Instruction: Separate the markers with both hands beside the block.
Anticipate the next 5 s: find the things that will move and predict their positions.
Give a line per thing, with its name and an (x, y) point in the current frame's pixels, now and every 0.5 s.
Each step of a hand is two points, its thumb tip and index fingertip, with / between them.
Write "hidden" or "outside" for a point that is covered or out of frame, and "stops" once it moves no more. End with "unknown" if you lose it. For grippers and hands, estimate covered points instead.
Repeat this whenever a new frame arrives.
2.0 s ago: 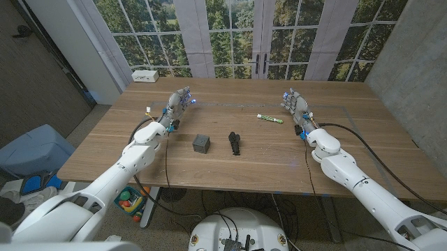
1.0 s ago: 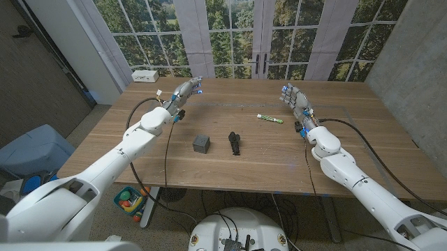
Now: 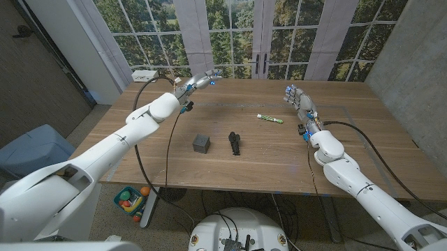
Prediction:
left hand: (213, 83)/(221, 71) (229, 80)/(230, 71) (238, 81)/(240, 71) (245, 85)/(247, 73) (250, 89)/(253, 77) (255, 94)/(259, 83) (258, 98)/(263, 90) (258, 103)/(265, 95) (258, 107)/(265, 99) (256, 110)/(264, 103) (258, 113)/(265, 104)
right hand: (288, 90)/(293, 86) (289, 91)/(294, 86) (290, 91)/(295, 87) (292, 91)/(297, 87) (294, 92)/(299, 87) (296, 93)/(302, 88) (299, 93)/(304, 89) (300, 94)/(306, 90) (301, 94)/(307, 91) (303, 95)/(309, 91) (304, 96)/(311, 91)

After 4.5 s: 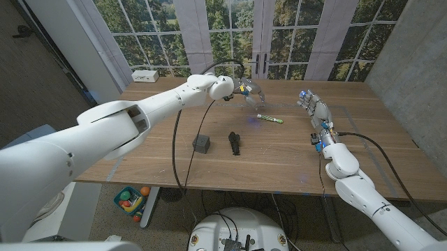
green and white marker: (270, 119) (270, 119) (270, 119) (270, 119) (270, 119) (270, 119) (269, 119) (267, 120) (263, 121) (260, 122) (260, 116)
green marker cap: (280, 121) (280, 121) (280, 121) (280, 121) (280, 121) (280, 121) (279, 122) (274, 125) (268, 128) (263, 130) (264, 123)
left hand: (256, 110)/(264, 103) (258, 113)/(265, 104) (258, 114)/(264, 107) (258, 116)/(265, 110) (259, 118)/(266, 112) (260, 119)/(266, 114) (261, 119)/(266, 115) (261, 119)/(266, 116) (258, 119)/(265, 117) (256, 119)/(263, 118) (256, 114)/(263, 112)

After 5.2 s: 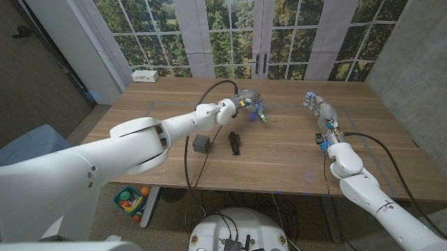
green and white marker: (260, 113) (258, 105) (257, 99) (257, 95) (258, 93) (259, 93) (260, 94) stops
green marker cap: (264, 119) (263, 111) (263, 104) (264, 99) (265, 95) (266, 93) (268, 94) stops
left hand: (256, 111)/(263, 109) (254, 104)/(261, 101) (254, 99)/(261, 95) (255, 97)/(260, 92) (255, 97)/(261, 90) (256, 97)/(262, 91) (257, 99)/(263, 93) stops
right hand: (307, 97)/(310, 93) (306, 103)/(308, 93) (302, 102)/(306, 92) (296, 97)/(303, 90) (291, 96)/(298, 88) (285, 97)/(293, 87) (280, 99)/(286, 87) (275, 100)/(279, 87) (272, 101)/(274, 88) (270, 99)/(271, 90) (270, 98)/(268, 92)

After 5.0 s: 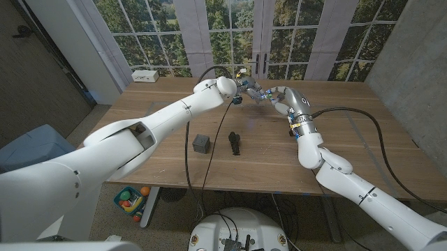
green and white marker: (263, 96) (263, 96) (261, 96) (262, 96) (263, 96) (264, 97) (270, 97) (274, 96) stops
left hand: (258, 102)/(264, 95) (258, 101)/(264, 95) (257, 100)/(263, 94) (256, 99)/(264, 93) (256, 98)/(264, 94) (254, 98)/(265, 95) (254, 96)/(263, 96) (257, 97)/(263, 94) (266, 96)/(267, 82) (268, 95)/(269, 84) (269, 93)/(272, 86)

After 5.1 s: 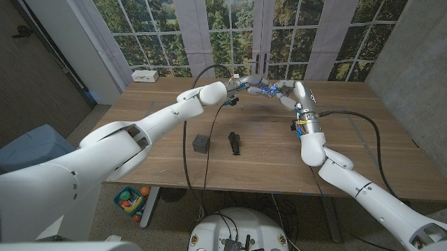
green marker cap: (277, 91) (277, 90) (278, 90) (279, 89) (280, 89) (279, 88) (279, 87) (280, 86) (282, 85) (285, 85) (286, 85)
right hand: (277, 93)/(273, 89) (277, 93)/(273, 88) (278, 93)/(274, 87) (280, 93)/(276, 86) (281, 93)/(277, 86) (279, 91)/(275, 85) (279, 90)/(275, 84) (281, 89)/(277, 83) (283, 89)/(280, 82) (287, 88)/(283, 83) (287, 89)/(284, 83)

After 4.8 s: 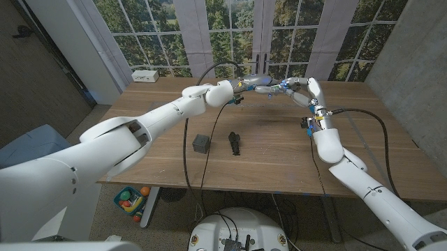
green and white marker: (273, 86) (274, 86) (274, 85) (274, 86) (269, 93) (256, 125) stops
green marker cap: (286, 85) (287, 85) (288, 84) (296, 82) (301, 83) (302, 86) (299, 89) (293, 94) (289, 100) (288, 105) (286, 110)
left hand: (275, 90)/(279, 83) (275, 91)/(281, 82) (275, 90)/(281, 81) (275, 91)/(280, 83) (273, 91)/(277, 83) (268, 91)/(270, 84) (262, 93)/(263, 85) (256, 90)/(257, 82) (252, 86)/(252, 79) (251, 83)/(252, 76) (250, 79)/(251, 72)
right hand: (287, 89)/(283, 83) (288, 89)/(285, 82) (289, 87)/(286, 82) (297, 86)/(293, 80) (302, 87)/(298, 81) (303, 89)/(299, 84) (300, 93)/(295, 87) (294, 97)/(290, 93) (291, 102)/(287, 99) (289, 107)/(286, 104) (288, 112)/(284, 109)

